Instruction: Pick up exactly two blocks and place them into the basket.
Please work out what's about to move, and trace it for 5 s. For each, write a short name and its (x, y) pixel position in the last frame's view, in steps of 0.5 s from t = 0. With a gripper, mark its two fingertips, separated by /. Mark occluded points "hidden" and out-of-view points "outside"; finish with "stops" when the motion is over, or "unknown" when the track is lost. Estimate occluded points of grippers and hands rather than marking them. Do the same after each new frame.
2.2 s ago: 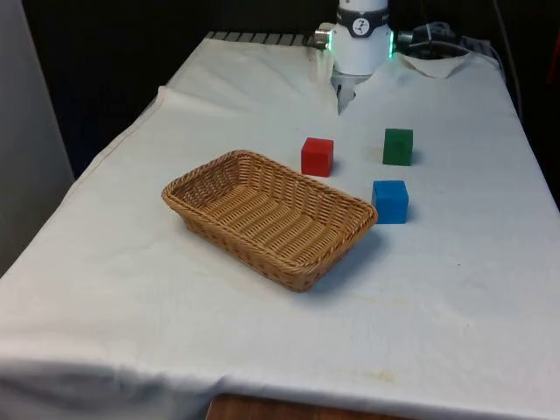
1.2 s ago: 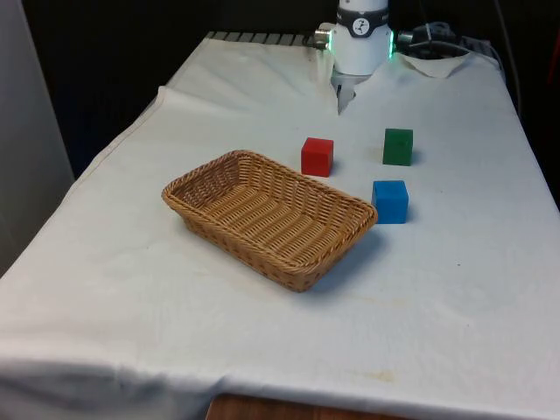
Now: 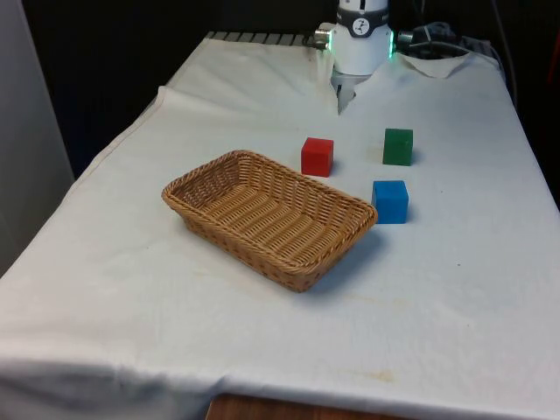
green block: (398, 147) (398, 147) (398, 147) (398, 147) (398, 147) (398, 147) (398, 147) (391, 146) (391, 142) (400, 120) (403, 97)
black robot gripper: (362, 8)/(423, 11) (372, 32)/(432, 37) (371, 54)/(430, 59) (371, 76)/(427, 80) (368, 100)/(422, 105) (364, 123)/(417, 128) (361, 140)/(414, 145) (366, 149)/(407, 153) (374, 147)/(406, 150) (383, 125)/(417, 128) (384, 103)/(420, 106)

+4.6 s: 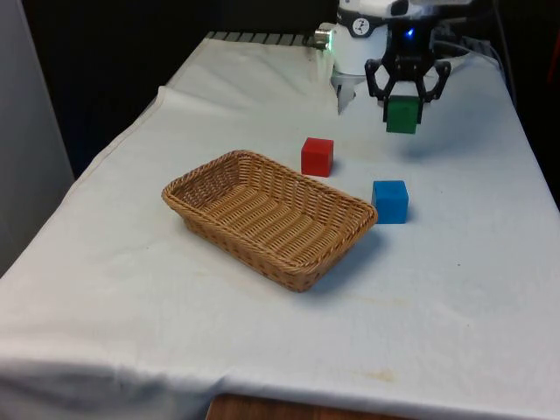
green block: (403, 115) (403, 93) (383, 90) (365, 92) (349, 115) (331, 146) (312, 177) (298, 206) (298, 220) stops
black robot gripper: (385, 120)/(419, 123) (384, 99)/(420, 102) (363, 96)/(402, 100) (343, 99)/(384, 103) (327, 121)/(368, 127) (309, 151)/(350, 158) (291, 182)/(331, 189) (276, 208)/(319, 216) (273, 213)/(329, 221) (271, 202)/(336, 211) (280, 163)/(346, 168)

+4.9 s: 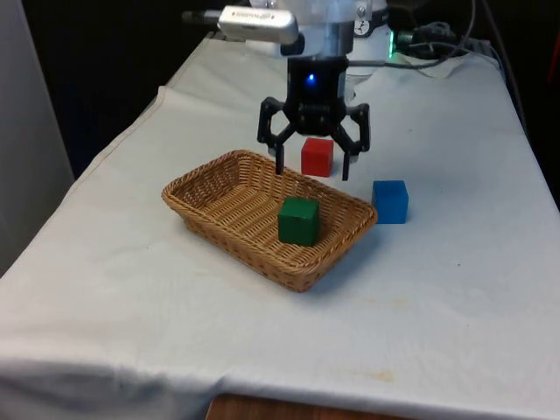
black robot gripper: (279, 172)/(345, 178) (283, 125)/(350, 128) (288, 90)/(355, 90) (294, 75)/(358, 74) (288, 82)/(349, 81) (278, 93)/(336, 93) (279, 107)/(334, 109) (279, 126)/(332, 129) (282, 141)/(333, 141) (285, 151)/(336, 149) (289, 156)/(332, 155)

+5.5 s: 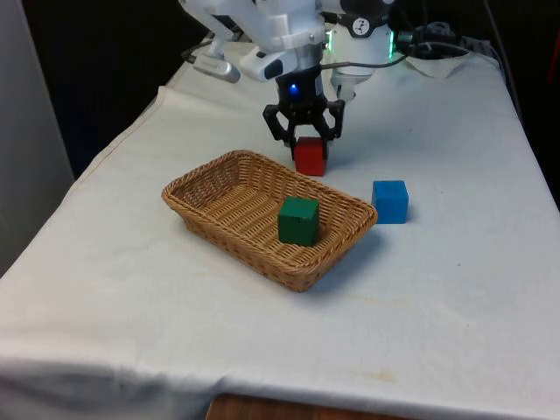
red block: (310, 156) (310, 134) (311, 113) (299, 112) (281, 124) (261, 149) (255, 168) (254, 189) (255, 197) stops
black robot gripper: (294, 158)/(326, 157) (294, 138)/(327, 135) (293, 117)/(328, 112) (281, 116)/(317, 112) (261, 128)/(299, 125) (243, 152)/(280, 151) (236, 170)/(274, 170) (231, 180)/(275, 182) (238, 166)/(293, 167) (250, 150)/(312, 150) (286, 139)/(352, 137)

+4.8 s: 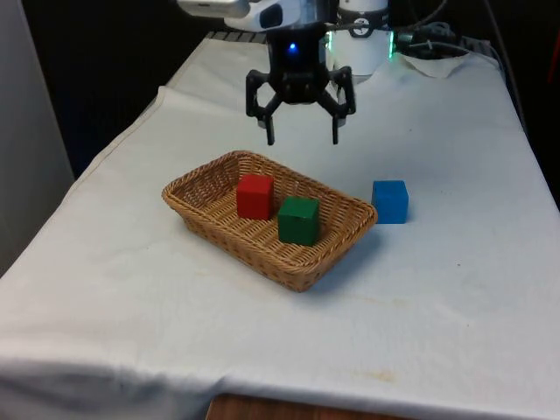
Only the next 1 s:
black robot gripper: (270, 144)/(335, 143) (309, 131)/(376, 128) (347, 109)/(417, 103)

